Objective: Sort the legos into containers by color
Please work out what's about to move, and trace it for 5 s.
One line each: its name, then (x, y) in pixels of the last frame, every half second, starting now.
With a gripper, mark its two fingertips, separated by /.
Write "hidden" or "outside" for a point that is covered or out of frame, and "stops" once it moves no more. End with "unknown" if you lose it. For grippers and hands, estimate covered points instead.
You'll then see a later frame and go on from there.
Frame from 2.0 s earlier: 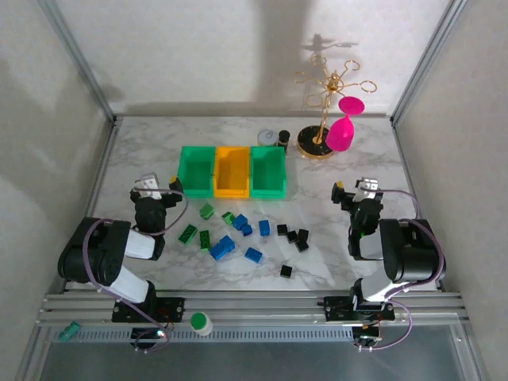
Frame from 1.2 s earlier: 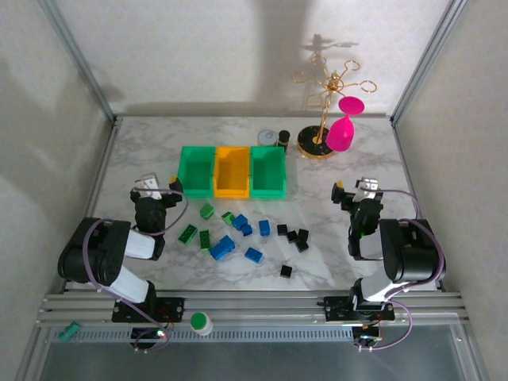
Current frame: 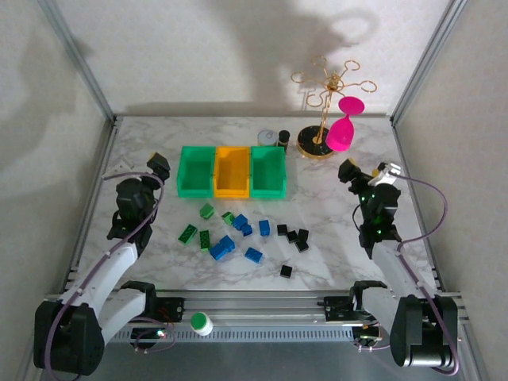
robot's left gripper: (132, 171)/(154, 155) (157, 195)/(181, 182) (176, 222)/(203, 214) (177, 230)/(200, 223) (178, 235)/(198, 229) (181, 236)/(198, 231) (184, 234)/(193, 231) (185, 216)/(193, 213) (189, 179)/(198, 176) (197, 174)/(204, 173) (196, 177)/(204, 175)
robot's right gripper: (350, 160)/(373, 170) (320, 177)/(343, 186) (261, 209)/(285, 210) (246, 215)/(272, 213) (247, 215)/(272, 213) (246, 215)/(272, 214) (246, 215)/(272, 214) (244, 211)/(270, 210) (241, 201)/(267, 201) (238, 196)/(263, 197) (237, 198)/(263, 199)

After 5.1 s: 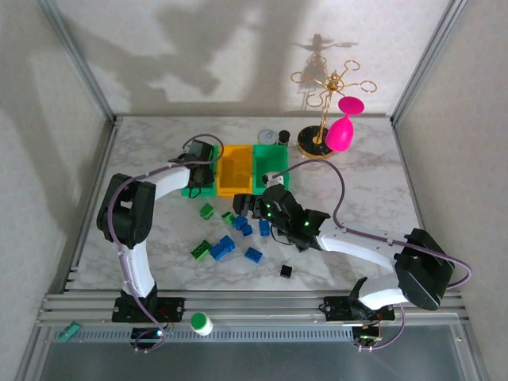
robot's left gripper: (196, 178)/(205, 176) (195, 177)/(205, 175) (190, 165)/(199, 163) (194, 196)/(207, 194) (198, 208)/(216, 206) (202, 210)/(218, 210) (209, 209)/(217, 209) (208, 206)/(216, 206) (197, 188)/(205, 186) (193, 165)/(201, 163) (197, 165)/(205, 164)
robot's right gripper: (237, 198)/(263, 199) (237, 198)/(263, 199) (237, 198)/(263, 199) (238, 214)/(263, 212) (239, 213)/(262, 211) (239, 212)/(263, 210) (239, 212)/(263, 210) (239, 212)/(263, 210) (231, 207)/(254, 204) (226, 201)/(249, 199) (226, 202)/(250, 199)

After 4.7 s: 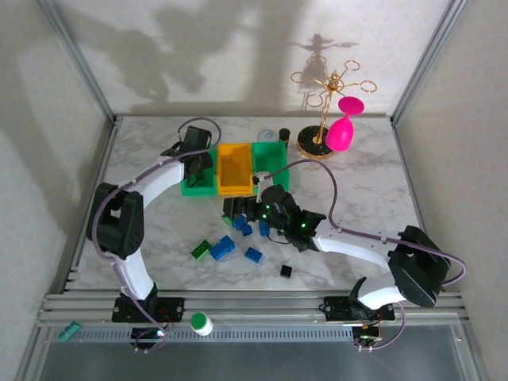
robot's left gripper: (194, 160)/(202, 158) (196, 166)/(205, 164) (195, 162)/(206, 160) (189, 159)/(199, 157) (208, 199)/(220, 195) (218, 209)/(232, 204) (224, 211)/(239, 206) (219, 216)/(234, 211) (212, 222)/(227, 217) (217, 219)/(230, 215) (220, 217)/(228, 215)
robot's right gripper: (226, 201)/(249, 198) (226, 202)/(250, 199) (226, 202)/(250, 198) (229, 203)/(253, 200) (242, 209)/(266, 210) (247, 208)/(271, 210) (254, 209)/(278, 211) stops

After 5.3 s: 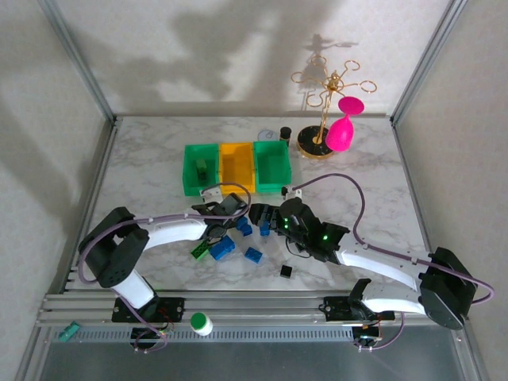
blue lego brick: (217, 252) (217, 252) (217, 252) (217, 252) (217, 252) (217, 252) (217, 252) (217, 252) hidden hidden (229, 242)
blue lego brick: (227, 244) (227, 244) (227, 244) (227, 244) (227, 244) (227, 244) (227, 244) (227, 244) (231, 241) (239, 235) (239, 235)
robot's left gripper: (216, 217)/(224, 214) (198, 178)/(207, 174) (194, 172)/(203, 169) (195, 169)/(205, 165) (194, 163)/(206, 159) (190, 184)/(203, 180) (187, 231)/(202, 228) (189, 247)/(206, 245) (188, 250)/(208, 249) (189, 244)/(210, 243) (189, 244)/(208, 242)
robot's right gripper: (254, 208)/(278, 211) (247, 206)/(272, 208) (248, 204)/(272, 207) (249, 202)/(273, 206) (248, 203)/(272, 206) (242, 207)/(265, 207) (241, 217)/(264, 216) (244, 219)/(267, 219) stops

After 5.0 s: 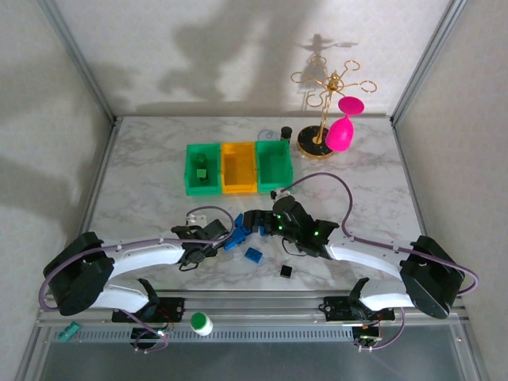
robot's left gripper: (189, 244)/(208, 242) (192, 247)/(203, 245) (194, 241)/(203, 239) (189, 195)/(197, 192) (192, 168)/(200, 165) (196, 162)/(204, 160) (195, 162)/(207, 160) (185, 155)/(199, 151) (178, 192)/(201, 184) (166, 199)/(194, 187) (155, 198)/(182, 184)
robot's right gripper: (247, 217)/(270, 217) (246, 217)/(270, 217) (245, 213)/(269, 214) (248, 207)/(272, 209) (247, 204)/(271, 206) (248, 202)/(271, 205) (248, 203)/(272, 205) (240, 212)/(264, 210) (227, 243)/(246, 239) (214, 246)/(233, 241) (207, 238)/(224, 233)

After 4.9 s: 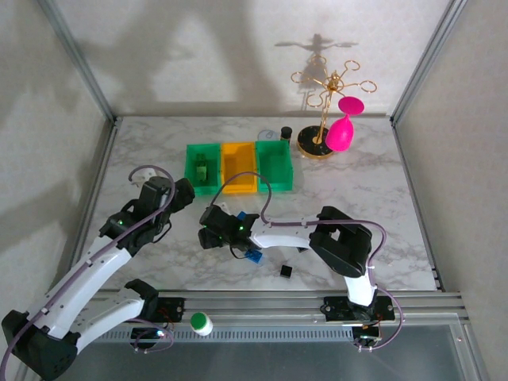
robot's left gripper: (156, 199)/(183, 185) (152, 200)/(179, 184) (152, 201)/(178, 184) (158, 196)/(184, 180) (166, 193)/(191, 178) (169, 199)/(194, 183) (170, 198)/(194, 182) (170, 197)/(195, 182) (178, 204)/(202, 191) (181, 216)/(207, 205) (178, 218)/(203, 207)
robot's right gripper: (205, 238)/(223, 232) (207, 242)/(221, 237) (213, 239)/(221, 237) (222, 205)/(231, 204) (233, 176)/(241, 175) (233, 169)/(241, 168) (232, 172)/(242, 171) (230, 165)/(243, 164) (233, 186)/(249, 184) (232, 234)/(249, 231) (228, 239)/(248, 236)

